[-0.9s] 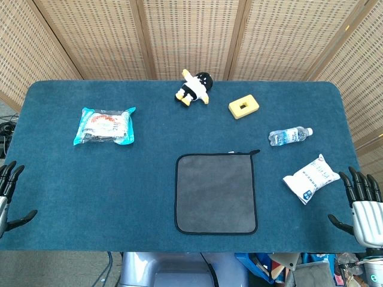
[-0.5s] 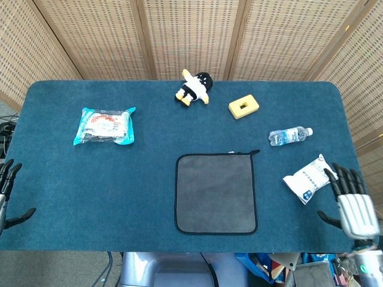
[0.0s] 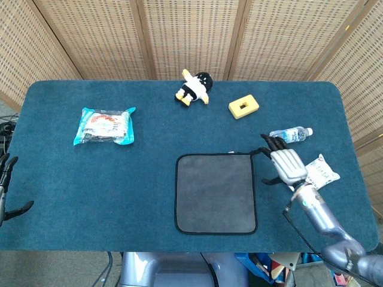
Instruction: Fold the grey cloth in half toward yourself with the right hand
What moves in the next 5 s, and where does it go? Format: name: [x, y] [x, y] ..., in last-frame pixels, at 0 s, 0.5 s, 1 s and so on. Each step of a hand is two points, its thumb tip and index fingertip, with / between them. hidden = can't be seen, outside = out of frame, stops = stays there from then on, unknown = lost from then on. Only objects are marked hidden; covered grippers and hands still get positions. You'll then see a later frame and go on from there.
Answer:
grey cloth with green underside: [216, 194] [216, 194] [216, 194] [216, 194] [216, 194] [216, 194] [215, 197] [215, 202] [216, 208] [216, 211] [217, 212]
left robot hand: [34, 202]/[17, 157] [31, 198]/[14, 153] [29, 196]/[12, 152] [28, 195]/[10, 151] [28, 195]/[9, 151] [29, 195]/[11, 151] [30, 196]/[13, 152] [32, 199]/[16, 154] stops
right robot hand: [262, 181]/[258, 150] [236, 164]/[233, 147] [225, 160]/[222, 147] [224, 161]/[222, 152] [225, 163]/[222, 156] [226, 163]/[223, 155] [225, 173]/[221, 164] [229, 190]/[224, 182] [231, 204]/[226, 195] [231, 214]/[225, 207] [232, 219]/[226, 212]

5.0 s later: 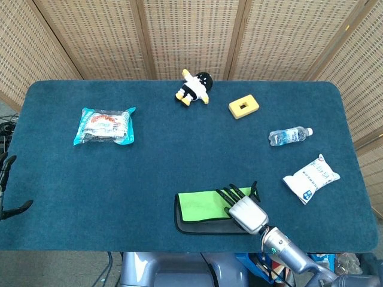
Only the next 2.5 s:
left robot hand: [33, 200]/[16, 156] [32, 201]/[16, 156] [33, 201]/[16, 156] [33, 201]/[16, 157] [34, 204]/[18, 159] [35, 207]/[21, 163]
right robot hand: [232, 219]/[226, 212] [233, 223]/[217, 207] [236, 221]/[217, 200] [249, 221]/[236, 205] [276, 217]/[274, 193] [306, 212]/[316, 175]

